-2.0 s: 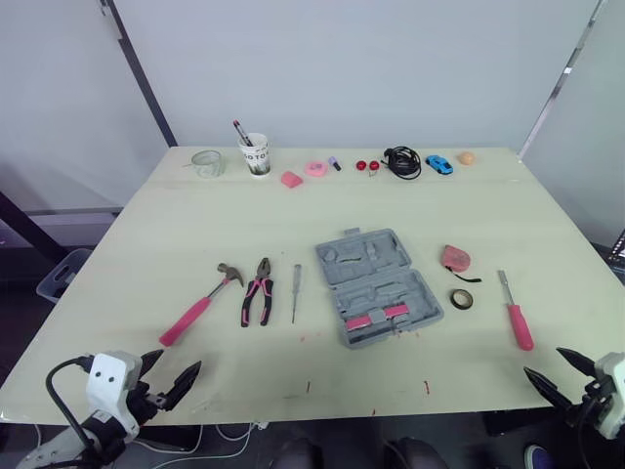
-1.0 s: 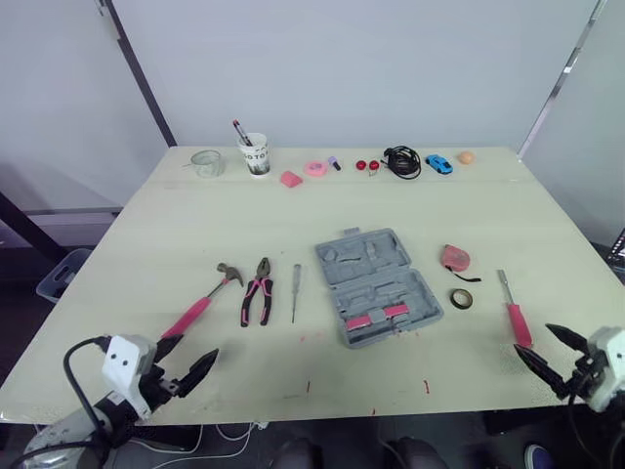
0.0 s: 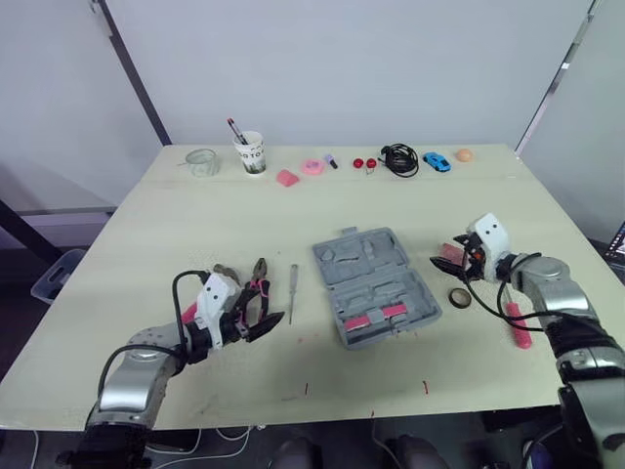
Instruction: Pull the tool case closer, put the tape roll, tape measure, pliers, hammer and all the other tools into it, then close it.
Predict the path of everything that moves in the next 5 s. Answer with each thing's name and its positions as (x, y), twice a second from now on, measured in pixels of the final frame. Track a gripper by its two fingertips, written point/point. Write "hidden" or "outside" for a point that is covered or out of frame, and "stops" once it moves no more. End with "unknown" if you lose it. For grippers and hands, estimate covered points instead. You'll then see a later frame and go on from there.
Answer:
grey tool case: (376, 288) (376, 288) (376, 288) (370, 288) (368, 290) (367, 290) (365, 292) (364, 301) (363, 329) (361, 348) (362, 361)
left gripper: (260, 289)/(285, 312) (287, 289)/(292, 293) (303, 294)/(307, 297) (304, 297)/(308, 300) (310, 296)/(314, 299) (316, 295)/(318, 297) (322, 292)/(322, 295) (318, 299)/(318, 302) (313, 324)/(313, 327) (311, 339)/(311, 342) (311, 350)/(311, 353)
right gripper: (430, 258)/(453, 237) (427, 251)/(433, 246) (411, 265)/(415, 262) (405, 266)/(409, 263) (403, 267)/(406, 265) (402, 268)/(405, 266) (400, 272)/(402, 269) (397, 285)/(399, 282) (399, 314)/(400, 311) (403, 336)/(404, 333) (405, 349)/(406, 346)

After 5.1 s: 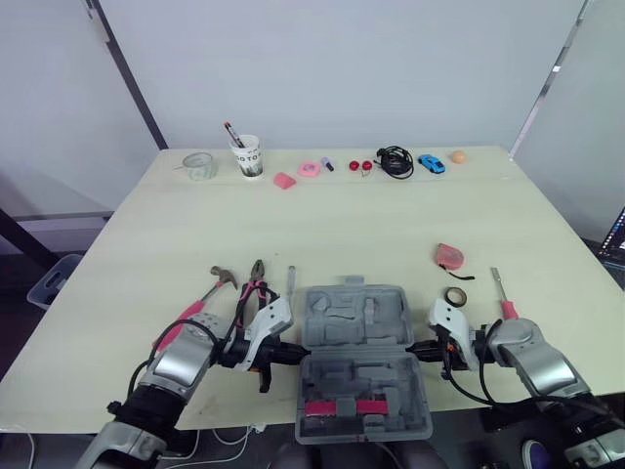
left gripper: (311, 352)/(311, 355) (311, 359)/(311, 362) (313, 360)/(313, 363) (315, 360)/(315, 363) (316, 359)/(316, 362) (307, 354)/(308, 357) (295, 349)/(297, 352) (272, 343)/(275, 346) (196, 338)/(217, 345) (143, 355)/(178, 365) (131, 358)/(169, 370)
right gripper: (405, 351)/(406, 348) (406, 356)/(407, 354) (409, 357)/(410, 355) (411, 358)/(412, 356) (412, 358)/(413, 356) (422, 353)/(423, 351) (434, 347)/(435, 344) (452, 344)/(453, 341) (500, 348)/(515, 339) (543, 366)/(574, 353) (554, 375)/(591, 361)

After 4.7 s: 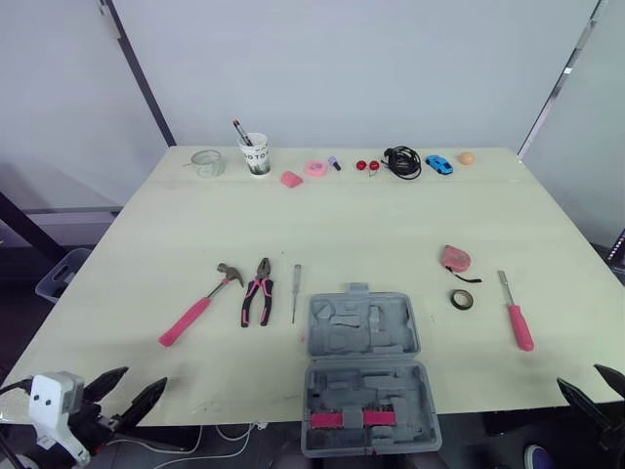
black tape roll: (460, 298) (460, 298) (460, 298) (460, 298) (460, 298) (460, 298) (460, 298) (409, 295) (357, 292) (329, 297) (315, 309)
left gripper: (129, 366)/(167, 377) (132, 353)/(171, 365) (186, 315)/(220, 336) (253, 282)/(272, 325) (290, 279)/(300, 330) (301, 278)/(310, 334) (304, 281)/(311, 338) (276, 287)/(293, 335) (248, 292)/(274, 332) (232, 295)/(262, 331) (223, 296)/(255, 330)
right gripper: (557, 378)/(594, 364) (553, 373)/(589, 359) (519, 352)/(550, 331) (464, 332)/(483, 301) (455, 326)/(465, 296) (462, 325)/(463, 296) (457, 307)/(458, 294) (407, 302)/(408, 290) (356, 298)/(358, 286) (328, 304)/(330, 291) (314, 316)/(316, 303)

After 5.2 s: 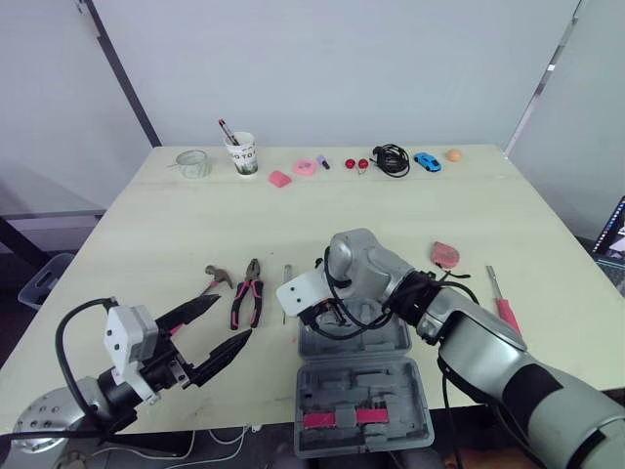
left gripper: (220, 295)/(252, 328) (223, 294)/(254, 327) (227, 295)/(257, 330) (226, 299)/(255, 334) (228, 299)/(256, 333) (229, 297)/(256, 332) (230, 296)/(257, 331) (228, 298)/(255, 332) (223, 301)/(251, 332) (192, 318)/(225, 342) (145, 344)/(184, 358)
right gripper: (311, 319)/(313, 305) (310, 321)/(311, 301) (307, 315)/(309, 296) (312, 318)/(315, 294) (309, 315)/(311, 302) (306, 313)/(308, 306) (304, 313)/(306, 306) (316, 303)/(319, 293) (336, 286)/(342, 272) (401, 304)/(418, 290) (496, 344)/(528, 335)

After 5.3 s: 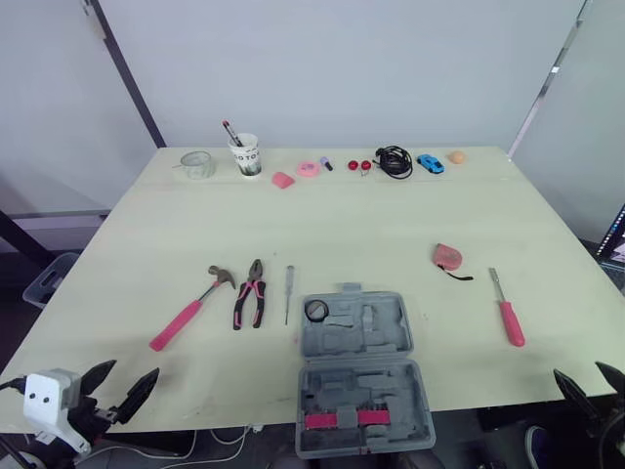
pink tape measure: (450, 257) (450, 257) (450, 257) (450, 257) (450, 257) (445, 256) (443, 255) (442, 256) (438, 275) (436, 309) (434, 334)
left gripper: (116, 360)/(159, 367) (157, 332)/(197, 349) (201, 304)/(236, 331) (253, 281)/(277, 321) (278, 275)/(294, 320) (278, 275)/(295, 320) (283, 272)/(299, 319) (288, 270)/(302, 318) (294, 275)/(307, 324) (300, 280)/(310, 333) (303, 285)/(309, 341)
right gripper: (554, 368)/(595, 362) (519, 339)/(556, 327) (482, 308)/(514, 294) (441, 277)/(470, 269) (430, 274)/(449, 261) (435, 278)/(441, 265) (433, 274)/(439, 266) (433, 271)/(438, 267) (434, 291)/(438, 287) (433, 330)/(436, 326) (433, 360)/(436, 357)

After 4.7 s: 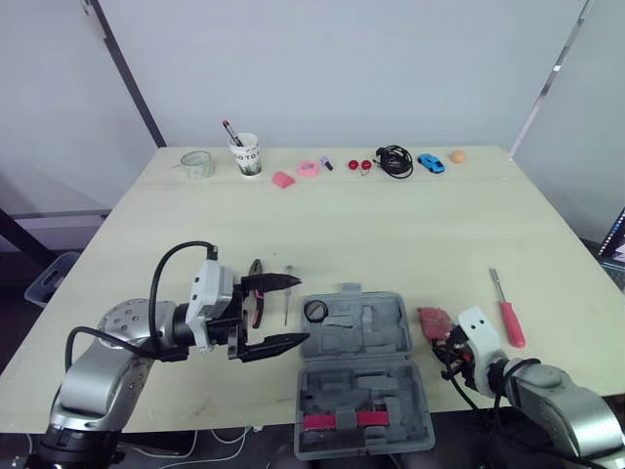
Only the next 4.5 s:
pink tape measure: (436, 323) (434, 335) (435, 336) (436, 334) (436, 334) (434, 332) (441, 331) (461, 329) (432, 301) (401, 303)
left gripper: (302, 281)/(311, 335) (304, 287)/(307, 344) (307, 291)/(305, 351) (311, 294)/(306, 357) (313, 294)/(309, 359) (312, 296)/(308, 361) (312, 296)/(308, 360) (312, 296)/(308, 360) (310, 290)/(310, 351) (285, 286)/(293, 340)
right gripper: (433, 347)/(436, 343) (432, 368)/(442, 357) (432, 373)/(447, 345) (435, 354)/(436, 310) (435, 354)/(436, 315) (429, 352)/(429, 315) (437, 350)/(437, 315) (456, 348)/(455, 312) (432, 318)/(431, 286) (401, 319)/(401, 287)

